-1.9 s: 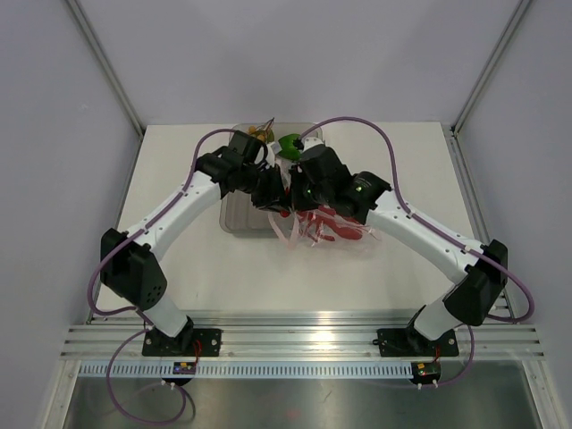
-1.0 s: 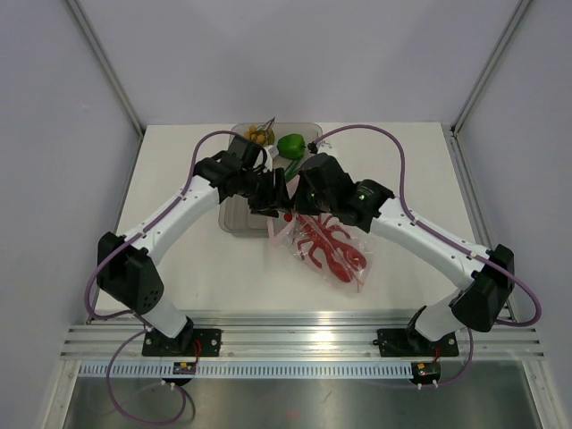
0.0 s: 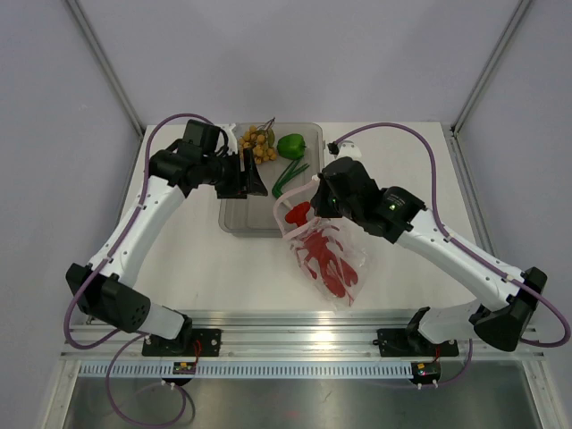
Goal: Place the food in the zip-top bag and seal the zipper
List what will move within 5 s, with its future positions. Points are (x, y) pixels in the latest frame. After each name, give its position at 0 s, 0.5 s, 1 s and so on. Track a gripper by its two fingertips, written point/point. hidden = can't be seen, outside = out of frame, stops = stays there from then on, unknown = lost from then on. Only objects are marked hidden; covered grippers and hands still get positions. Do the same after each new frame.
clear zip-top bag: (323, 245) (330, 239) (342, 240) (346, 243) (350, 246) (348, 244) (340, 243) (333, 243) (328, 241) stops
red toy lobster: (324, 251) (334, 248) (346, 250) (351, 252) (357, 254) (355, 253) (347, 253) (338, 253) (332, 250) (328, 249) (327, 250)
green onion: (283, 183) (284, 184) (286, 186) (282, 176) (271, 148) (275, 152) (284, 167) (289, 165) (292, 171) (294, 193) (297, 201)
robot's left gripper: (249, 196)/(267, 193) (259, 201)/(280, 197) (273, 199)/(293, 197) (272, 199)/(287, 197) (267, 185)/(267, 185) (253, 149)/(254, 149) (274, 174)/(275, 174) (289, 166)/(290, 166) (298, 173)/(298, 173) (301, 200)/(301, 200) (304, 211)/(304, 211)
robot's right gripper: (313, 202)/(313, 202) (328, 198)/(328, 198) (338, 202)/(338, 202) (341, 204)/(341, 204) (342, 208)/(342, 208) (336, 207)/(336, 207) (320, 203)/(320, 203) (319, 202)/(319, 202) (315, 200)/(315, 200) (313, 196)/(313, 196) (309, 194)/(309, 194)

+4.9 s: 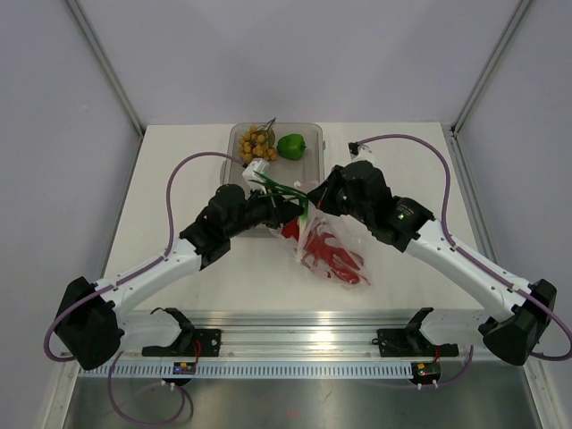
clear zip-top bag: (325, 240) (315, 240) (308, 240) (320, 241) (335, 237) (361, 217) (365, 220) (366, 225) stops
red toy lobster: (328, 249) (317, 254) (309, 257) (322, 256) (339, 250) (365, 228) (370, 232) (372, 240) (373, 240) stops
green onion: (296, 198) (304, 220) (314, 240) (330, 241) (349, 237) (375, 217) (377, 219) (375, 224) (376, 225) stops
robot's left gripper: (304, 209)/(304, 209) (306, 214)/(317, 214) (291, 210)/(299, 212) (277, 189)/(281, 189) (261, 164)/(277, 161) (269, 154)/(290, 151) (274, 142)/(297, 143) (279, 142)/(303, 145) (285, 164)/(306, 167) (289, 124)/(315, 129) (282, 145)/(307, 146)
robot's right gripper: (310, 195)/(310, 195) (307, 192)/(307, 192) (315, 189)/(315, 189) (317, 193)/(317, 193) (337, 194)/(337, 194) (372, 176)/(372, 176) (367, 178)/(367, 178) (360, 183)/(360, 183) (359, 184)/(359, 184) (359, 184)/(359, 184) (354, 187)/(354, 187)

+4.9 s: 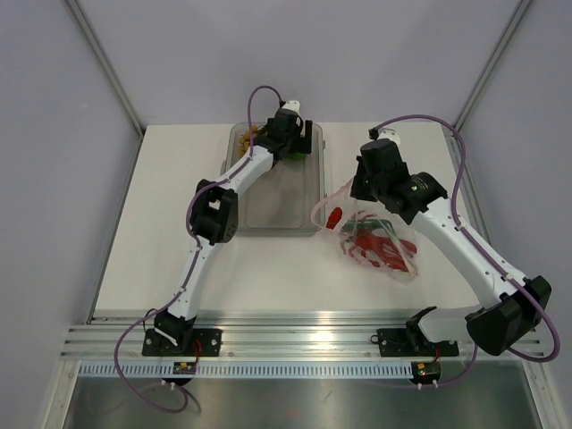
green bell pepper: (294, 147) (294, 147) (288, 149) (286, 150) (285, 150) (285, 150) (284, 151) (285, 159) (286, 186) (283, 202) (294, 203)
robot's left gripper: (282, 143)/(307, 145) (284, 144)/(309, 143) (274, 161)/(291, 159) (266, 157)/(290, 156) (273, 146)/(298, 144) (270, 148)/(294, 142) (271, 149)/(292, 143) (274, 155)/(293, 151) (273, 181)/(294, 180) (272, 194)/(292, 197) (285, 192)/(301, 200)
robot's right gripper: (355, 187)/(355, 187) (354, 187)/(354, 187) (353, 186)/(353, 186) (353, 187)/(353, 187) (353, 187)/(353, 187) (352, 187)/(352, 187) (352, 188)/(352, 188) (352, 188)/(352, 188) (354, 187)/(354, 187) (350, 192)/(350, 192) (342, 193)/(342, 193)

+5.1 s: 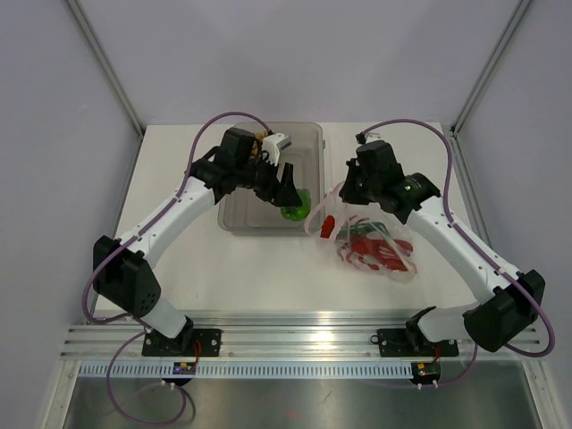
clear zip-top bag: (363, 231) (363, 231) (352, 233) (348, 233) (348, 232) (348, 232) (354, 222) (364, 216) (370, 228) (364, 227) (357, 226)
red toy lobster: (370, 247) (366, 246) (357, 246) (355, 246) (355, 245) (354, 244) (356, 236) (358, 227) (365, 235) (361, 236) (357, 236)
green onion: (374, 231) (369, 230) (361, 229) (359, 229) (359, 229) (358, 228) (360, 227) (367, 219) (378, 227) (372, 225) (366, 223)
green bell pepper: (296, 205) (310, 216) (325, 221) (334, 232) (335, 234) (335, 233) (347, 229) (379, 243) (391, 258) (387, 256) (383, 254)
robot's left gripper: (287, 195)/(302, 203) (303, 204)/(310, 214) (321, 210)/(329, 216) (323, 210)/(334, 221) (292, 212)/(303, 220) (295, 217)/(302, 218) (322, 208)/(322, 208) (335, 206)/(335, 206) (327, 205)/(333, 206) (277, 170)/(292, 170) (251, 146)/(275, 148)
robot's right gripper: (342, 193)/(342, 193) (337, 194)/(337, 194) (327, 196)/(327, 196) (332, 195)/(332, 195) (334, 194)/(334, 194) (335, 193)/(335, 193) (364, 192)/(364, 192) (389, 185)/(389, 185) (373, 191)/(373, 191) (351, 184)/(351, 184) (344, 185)/(344, 185)

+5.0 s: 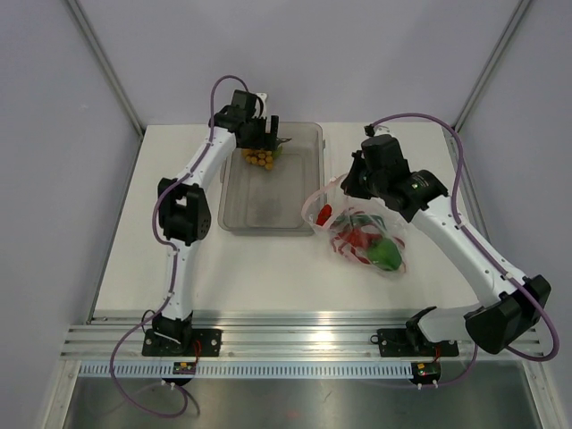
yellow longan bunch: (262, 150) (263, 152) (264, 159) (264, 173) (266, 173) (266, 173) (266, 173) (269, 180) (272, 191) (275, 192) (274, 184)
robot's left gripper: (251, 147)/(275, 149) (259, 150)/(269, 152) (261, 160)/(262, 161) (244, 172)/(269, 179) (288, 178)/(297, 181) (277, 182)/(293, 180) (274, 183)/(290, 177) (281, 190)/(281, 190) (251, 210)/(276, 213) (269, 224)/(288, 223) (279, 212)/(280, 212)
robot's right gripper: (344, 185)/(344, 185) (343, 185)/(343, 185) (343, 185)/(343, 185) (346, 190)/(346, 190) (351, 191)/(351, 191) (356, 192)/(356, 192) stops

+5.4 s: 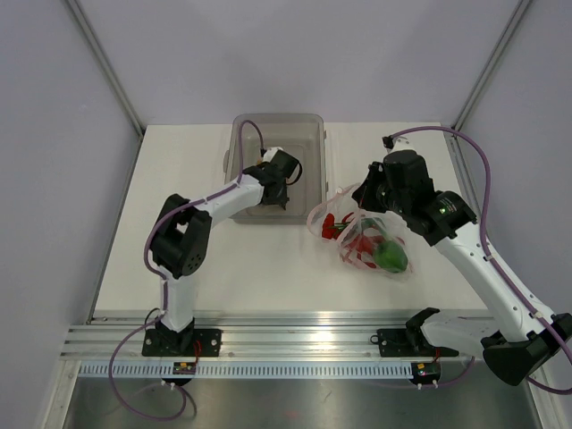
clear zip-top bag: (362, 231) (362, 231) (362, 231) (362, 231) (363, 231) (365, 231) (360, 229) (355, 226) (351, 223) stops
red toy lobster: (361, 242) (361, 242) (361, 242) (361, 242) (363, 242) (364, 241) (360, 242) (356, 240) (355, 236) stops
green bell pepper: (390, 256) (390, 256) (390, 256) (390, 256) (391, 256) (391, 256) (386, 252) (382, 247) (378, 242) stops
yellow longan bunch: (273, 179) (272, 178) (275, 178) (288, 182) (294, 190) (301, 197) (317, 207) (324, 214) stops
robot's left gripper: (271, 200)/(278, 199) (267, 202)/(287, 197) (278, 200)/(278, 200) (280, 183)/(280, 183) (274, 185)/(275, 185) (272, 212)/(272, 212) (290, 221)/(290, 221) (297, 228)/(297, 229) (301, 226)/(302, 226) (296, 222)/(297, 222) (293, 227)/(293, 227)
robot's right gripper: (355, 194)/(355, 194) (355, 195)/(355, 195) (355, 195)/(355, 195) (356, 194)/(356, 194) (348, 193)/(348, 193) (348, 192)/(348, 192) (344, 193)/(344, 193) (344, 192)/(344, 192) (340, 194)/(340, 194) (337, 193)/(337, 193) (334, 191)/(334, 191)

